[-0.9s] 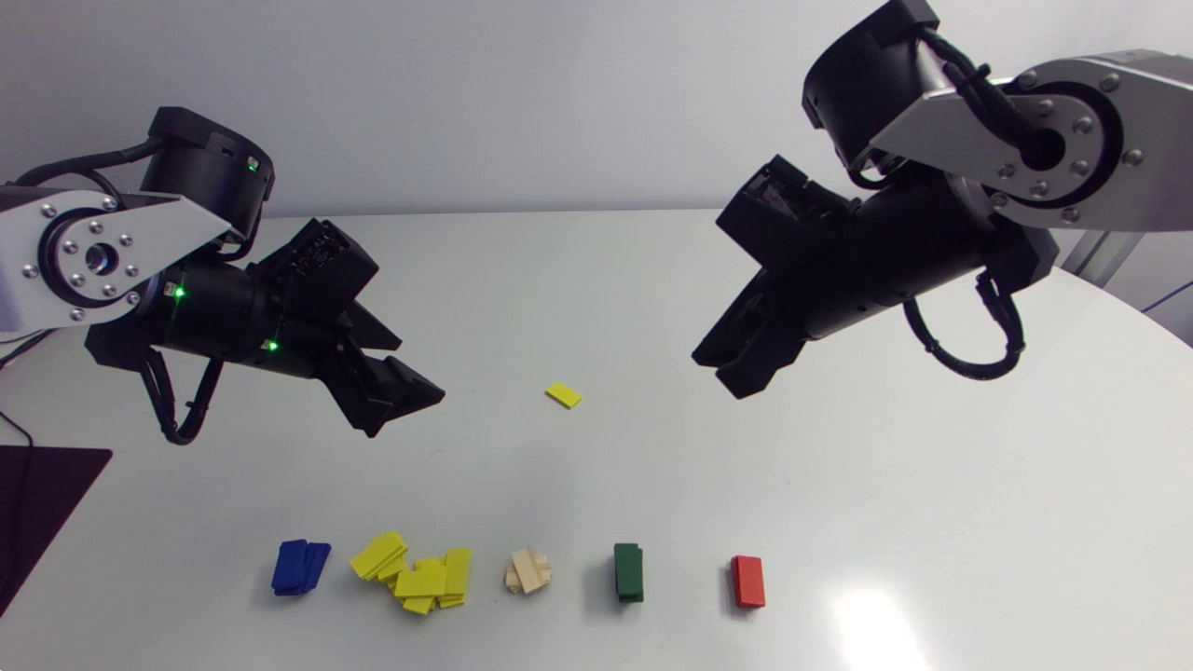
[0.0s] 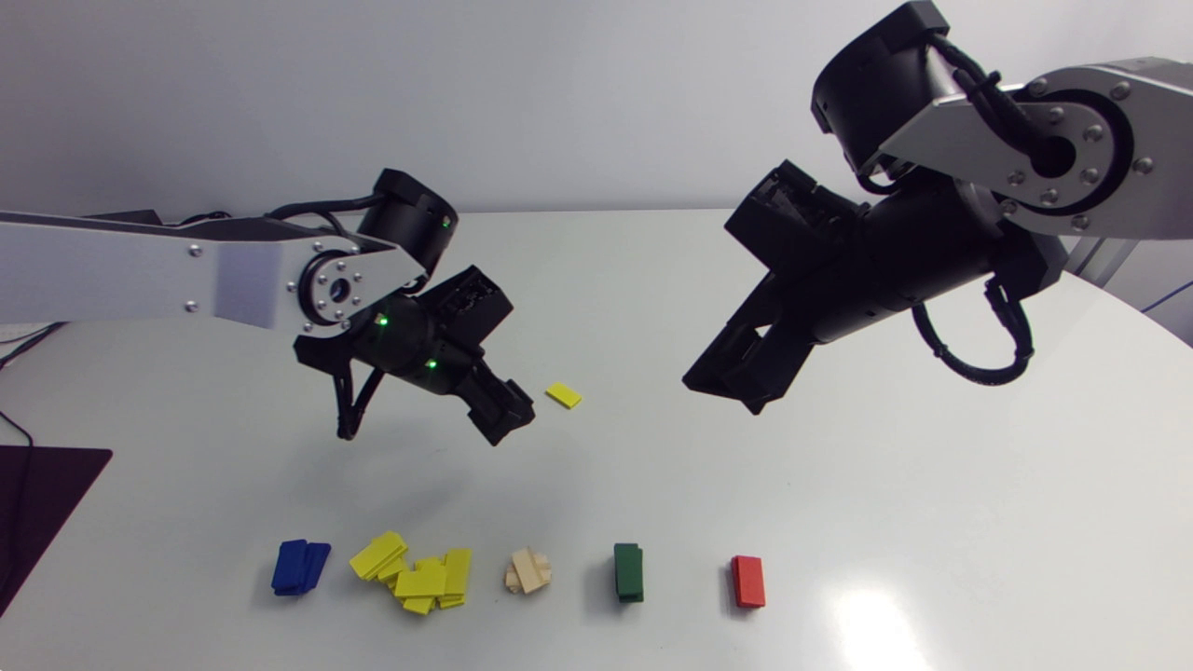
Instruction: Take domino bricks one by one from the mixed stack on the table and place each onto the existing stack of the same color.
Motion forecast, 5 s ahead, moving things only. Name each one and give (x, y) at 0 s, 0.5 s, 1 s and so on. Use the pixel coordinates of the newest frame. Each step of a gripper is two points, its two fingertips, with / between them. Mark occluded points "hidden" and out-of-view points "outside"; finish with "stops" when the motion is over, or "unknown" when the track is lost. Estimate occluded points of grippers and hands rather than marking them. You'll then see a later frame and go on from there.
robot's left gripper: (486, 378)/(532, 429) (527, 366)/(573, 408) (532, 361)/(578, 400) (541, 377)/(586, 416) (539, 367)/(586, 403) (537, 374)/(584, 409) (536, 382)/(583, 417) (543, 387)/(583, 418) (550, 393)/(581, 416) (552, 397)/(575, 414) (506, 398)/(527, 423)
robot's right gripper: (683, 395)/(732, 333) (699, 406)/(748, 346) (699, 404)/(749, 345) (703, 416)/(752, 357) (708, 421)/(757, 362) (710, 420)/(758, 362) (711, 419)/(760, 361) (711, 420)/(760, 362) (713, 421)/(762, 363) (717, 420)/(765, 361) (718, 432)/(765, 372)

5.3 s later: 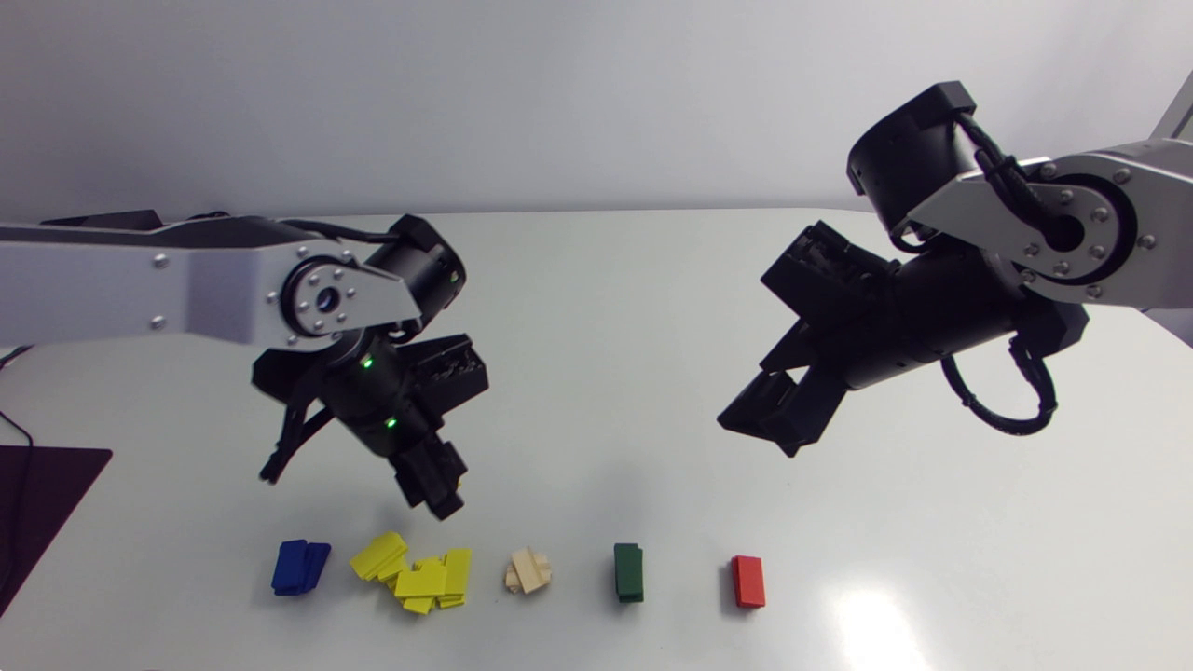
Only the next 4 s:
yellow domino brick: hidden (419, 537) (423, 565) (406, 589) (412, 590) stops
robot's left gripper: (429, 464)/(447, 496) (412, 524)/(419, 569) (420, 549)/(419, 597) (404, 574)/(400, 623) (412, 576)/(405, 623) (411, 572)/(405, 618) (414, 566)/(408, 612) (417, 565)/(410, 618) (413, 541)/(401, 627)
robot's right gripper: (718, 434)/(764, 374) (728, 450)/(775, 383) (737, 463)/(784, 394) stops

